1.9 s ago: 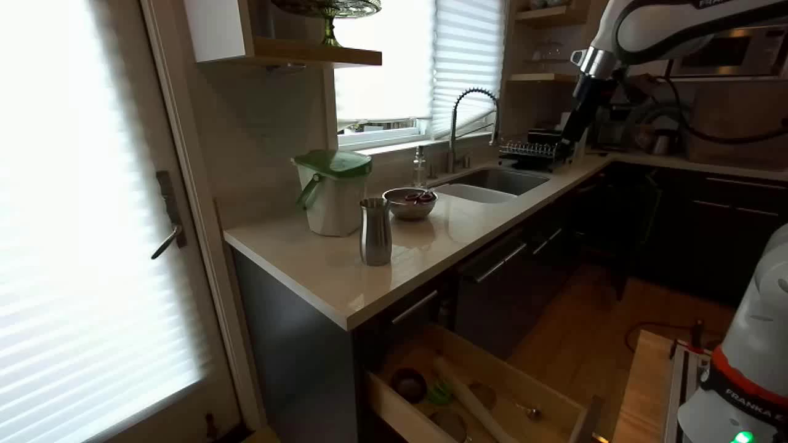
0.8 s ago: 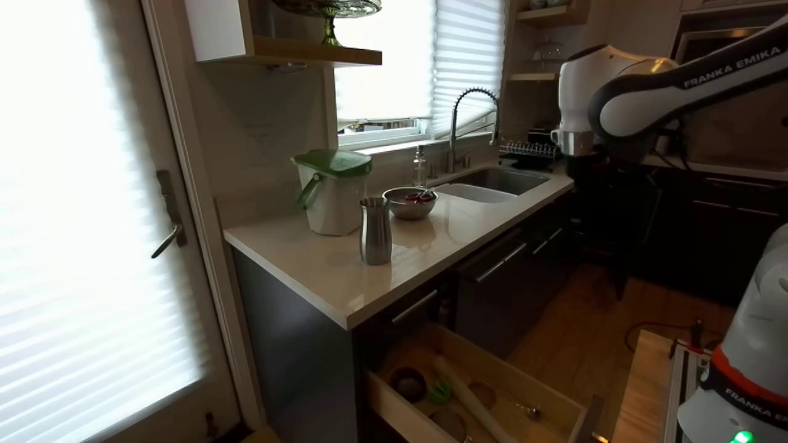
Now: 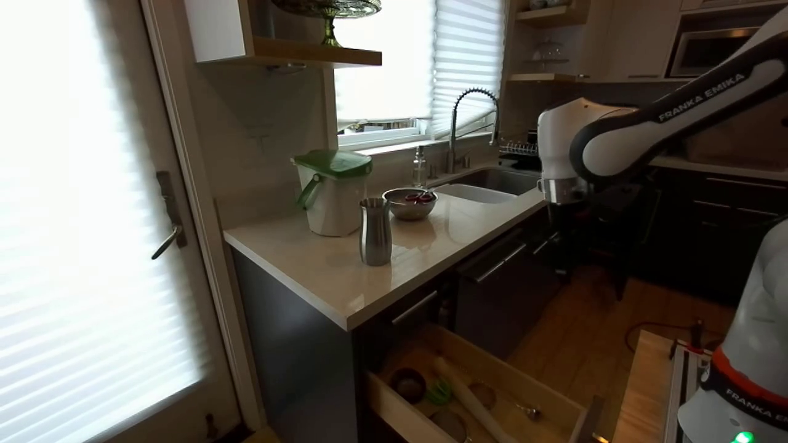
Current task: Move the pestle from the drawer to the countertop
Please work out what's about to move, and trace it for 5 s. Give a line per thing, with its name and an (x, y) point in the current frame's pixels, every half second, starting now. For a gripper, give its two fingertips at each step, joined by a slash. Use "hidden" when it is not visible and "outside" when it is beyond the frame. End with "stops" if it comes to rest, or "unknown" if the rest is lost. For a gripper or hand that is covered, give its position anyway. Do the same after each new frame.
wooden pestle: (477, 404) (477, 404) (477, 404) (477, 404) (477, 404) (477, 404) (475, 405) (474, 407) (479, 399) (482, 398) (462, 375)
gripper: (583, 263)/(566, 281) (553, 326)/(534, 353) (555, 345)/(537, 375) (542, 372)/(519, 396) (521, 407)/(497, 429) (509, 427)/outside (508, 433)/(499, 441) (503, 434)/(495, 442) (501, 411)/(491, 418) (510, 414)/(500, 421) (487, 377)/(478, 383)

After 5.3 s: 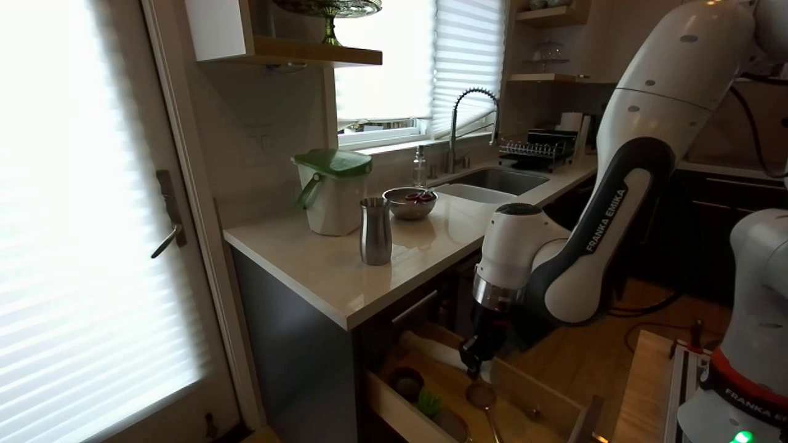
wooden pestle: (446, 354) (452, 386) (441, 354) (426, 290) (426, 240) (440, 215) (452, 203) (448, 186) (432, 161) (437, 168) (437, 161)
gripper: (481, 370)/(472, 377) (509, 389)/(505, 399) (509, 348)/(514, 360) (475, 291)/(475, 302) (467, 255)/(461, 263) (469, 236)/(459, 241) (478, 225)/(467, 229) (468, 213)/(457, 217) (450, 190)/(439, 192) (453, 201)/(442, 204) (452, 201)/(441, 205)

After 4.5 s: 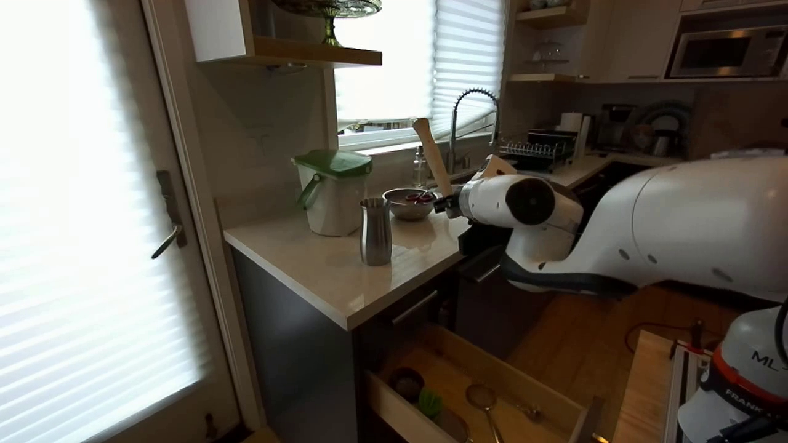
wooden pestle: (437, 169) (437, 161) (438, 151) (448, 124) (450, 143) (451, 179) (437, 186) (422, 193) (410, 202) (410, 215) (413, 217)
gripper: (453, 201)/(442, 204) (452, 201)/(441, 205) (456, 183)/(445, 186) (463, 162)/(451, 166) (461, 181)/(450, 183) (459, 211)/(448, 212) (441, 232)/(431, 233) (427, 229)/(417, 230) (425, 228)/(415, 231) (429, 237)/(419, 240) (432, 241)/(423, 245)

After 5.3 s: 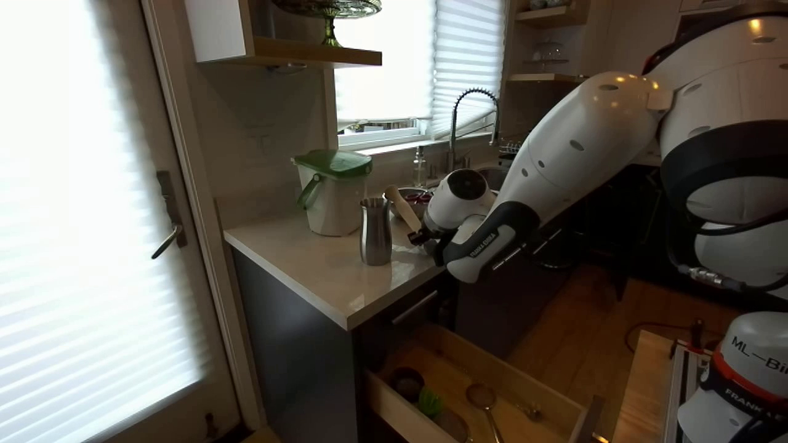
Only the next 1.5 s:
gripper: (429, 241)/(421, 245) (429, 241)/(420, 245) (430, 236)/(418, 242) (437, 206)/(410, 216)

